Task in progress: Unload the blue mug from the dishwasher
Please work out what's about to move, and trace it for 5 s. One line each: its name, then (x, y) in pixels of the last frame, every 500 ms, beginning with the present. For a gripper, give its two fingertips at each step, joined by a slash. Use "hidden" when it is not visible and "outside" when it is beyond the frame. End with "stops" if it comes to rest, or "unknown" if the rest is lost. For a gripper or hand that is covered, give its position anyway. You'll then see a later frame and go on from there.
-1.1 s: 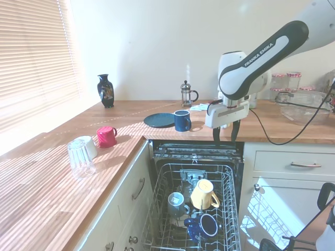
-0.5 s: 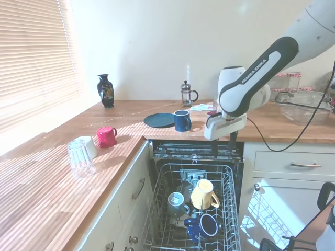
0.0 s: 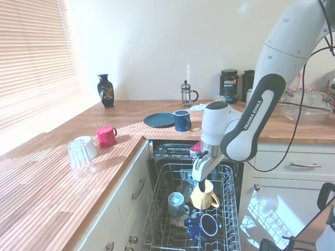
navy blue mug with white lettering: (202, 227) (202, 227) (202, 227) (202, 227) (202, 227) (203, 227) (204, 227) (206, 227) (207, 226) (207, 225) (202, 208)
robot gripper: (203, 192)/(214, 180) (196, 210)/(205, 197) (189, 229)/(196, 215) (187, 229)/(194, 215) (187, 229)/(193, 215) (190, 228)/(196, 215) (192, 227)/(195, 219) (193, 225)/(195, 221) (193, 224)/(195, 221) (193, 223)/(195, 220) (189, 206)/(190, 203)

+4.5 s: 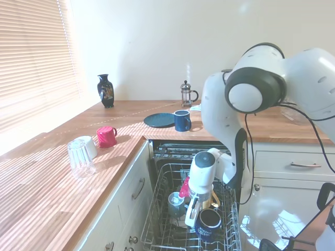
navy blue mug with white lettering: (207, 225) (202, 208) (198, 185) (198, 157) (204, 135) (209, 123) (208, 120) stops
robot gripper: (193, 223)/(195, 220) (189, 206)/(190, 203) (185, 183)/(187, 181) (186, 155)/(188, 153) (193, 133)/(195, 131) (199, 121)/(201, 119) (198, 119)/(200, 117) (199, 120)/(201, 118) (199, 121)/(201, 119) (198, 119)/(202, 116) (197, 113)/(202, 110)

